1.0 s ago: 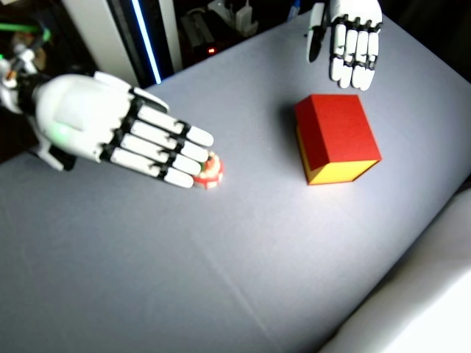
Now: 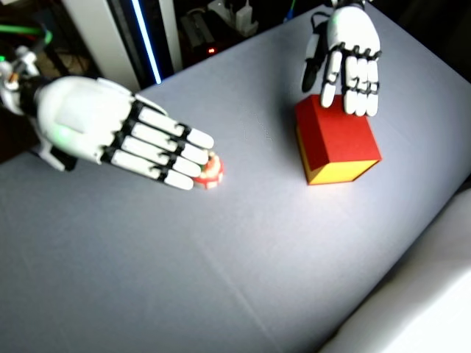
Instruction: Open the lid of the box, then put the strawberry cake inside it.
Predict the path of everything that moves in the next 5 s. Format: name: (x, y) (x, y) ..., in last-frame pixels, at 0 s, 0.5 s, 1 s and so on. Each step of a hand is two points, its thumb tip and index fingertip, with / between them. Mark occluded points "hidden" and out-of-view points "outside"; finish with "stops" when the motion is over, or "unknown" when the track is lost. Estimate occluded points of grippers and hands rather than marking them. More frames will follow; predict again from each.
red and yellow lidded box: (337, 139) (337, 139) (338, 144) (341, 148) (352, 145) (365, 144) (364, 149) (350, 153) stops
left robot hand: (166, 115)/(212, 143) (166, 116)/(211, 143) (166, 117)/(210, 143) (166, 118)/(210, 144) (165, 120)/(210, 146) (164, 121)/(209, 147) (164, 121)/(208, 147) (170, 128)/(216, 152) (185, 145)/(226, 166) (201, 155)/(225, 173) (239, 142)/(259, 155)
right robot hand: (305, 90)/(325, 105) (307, 102)/(328, 124) (302, 108)/(335, 130) (319, 102)/(361, 117) (351, 88)/(422, 103) (388, 81)/(463, 93) (396, 81)/(455, 86) (352, 70)/(402, 75) (325, 54)/(354, 66) (317, 48)/(346, 61) (307, 46)/(333, 62)

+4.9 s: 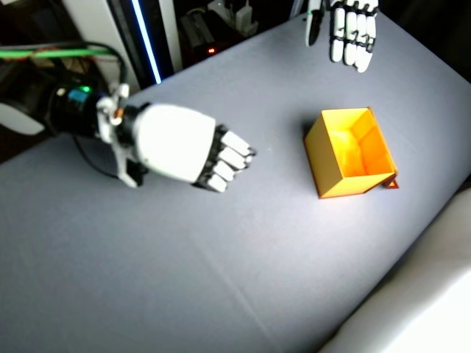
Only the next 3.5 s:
left robot hand: (223, 146)/(244, 160) (303, 128)/(322, 137) (333, 130)/(354, 137) (359, 131)/(385, 138) (367, 130)/(409, 139) (368, 117)/(422, 125) (323, 90)/(384, 95) (227, 70)/(295, 76)
right robot hand: (309, 45)/(336, 60) (300, 49)/(320, 68) (295, 50)/(314, 78) (292, 51)/(310, 85) (290, 58)/(316, 85) (291, 59)/(318, 83) (299, 51)/(325, 72) (313, 43)/(350, 53)

